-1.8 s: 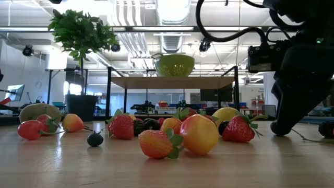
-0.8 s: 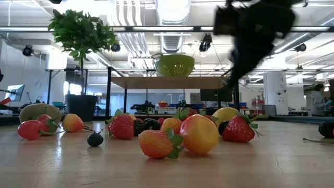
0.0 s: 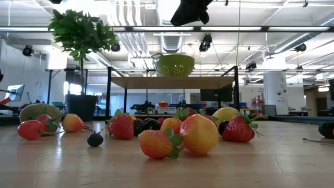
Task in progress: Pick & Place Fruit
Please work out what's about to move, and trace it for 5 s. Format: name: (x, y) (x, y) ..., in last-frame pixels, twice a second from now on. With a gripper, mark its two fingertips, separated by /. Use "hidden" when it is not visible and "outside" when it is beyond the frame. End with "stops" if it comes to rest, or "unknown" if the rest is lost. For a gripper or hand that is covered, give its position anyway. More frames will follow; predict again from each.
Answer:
dark cherry with stem: (175, 21) (182, 37) hidden hidden hidden hidden hidden hidden hidden hidden hidden
robot's right gripper: (172, 23)/(175, 26) (178, 40)/(182, 41) (177, 58)/(181, 59) (182, 62)/(186, 63) (180, 55)/(185, 57) (187, 47)/(189, 48) (222, 37)/(222, 38) (276, 3)/(273, 6) (316, 16)/(301, 26) outside/(311, 59) outside/(323, 99)

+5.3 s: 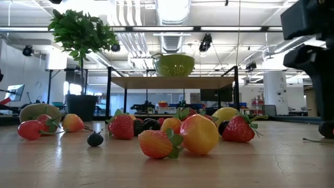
red cherry with stem: (333, 134) (333, 134) (333, 133) (333, 133) (333, 133) (333, 133) (333, 133) (333, 131) (315, 112) (239, 58) (196, 42)
robot's right gripper: outside/(331, 122) outside outside (310, 91)/(309, 92) outside/(332, 109) outside/(329, 116) outside outside outside/(319, 120) (241, 64)/(236, 64) (195, 47)/(195, 47)

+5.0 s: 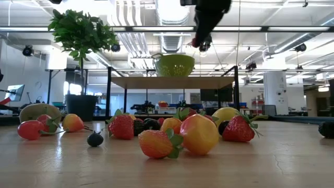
red cherry with stem: (196, 42) (180, 44) hidden hidden hidden hidden hidden hidden hidden hidden hidden
robot's right gripper: (195, 47)/(195, 47) (177, 47)/(179, 48) (182, 61)/(184, 61) (182, 62)/(186, 62) (187, 45)/(190, 47) (211, 34)/(211, 37) (247, 26)/(244, 29) (308, 28)/(297, 34) outside/(319, 80) outside/(328, 112) outside/(322, 131)

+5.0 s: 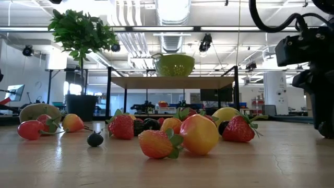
blackberry: (327, 130) (326, 130) (324, 129) (290, 106) (236, 67) (190, 37) (181, 39) (182, 53) hidden hidden hidden
robot's right gripper: outside/(322, 131) outside/(319, 135) (328, 139)/(317, 137) (323, 136)/(314, 134) (253, 83)/(247, 85) (182, 34)/(182, 36) (178, 43)/(180, 44) (179, 57)/(182, 58) (180, 58)/(185, 60) (184, 48)/(188, 51) (210, 43)/(209, 47)

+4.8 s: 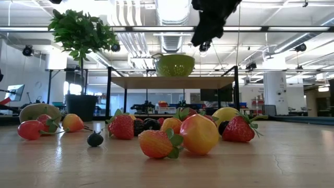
robot's right gripper: (192, 43)/(194, 46) (248, 32)/(244, 37) outside/(305, 4) outside outside outside outside outside outside outside outside

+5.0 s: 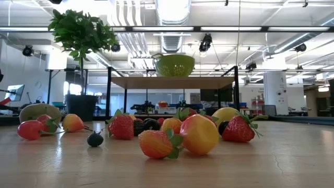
red cherry with stem: hidden hidden (248, 55) (213, 49) (192, 32) (186, 38) (183, 50) hidden hidden hidden hidden
robot's right gripper: outside outside (264, 61)/(258, 65) (209, 49)/(206, 51) (186, 29)/(187, 32) (186, 39)/(188, 41) (179, 52)/(182, 53) (178, 57)/(181, 58) (178, 56)/(182, 58) (177, 53)/(181, 55) (181, 39)/(183, 41)

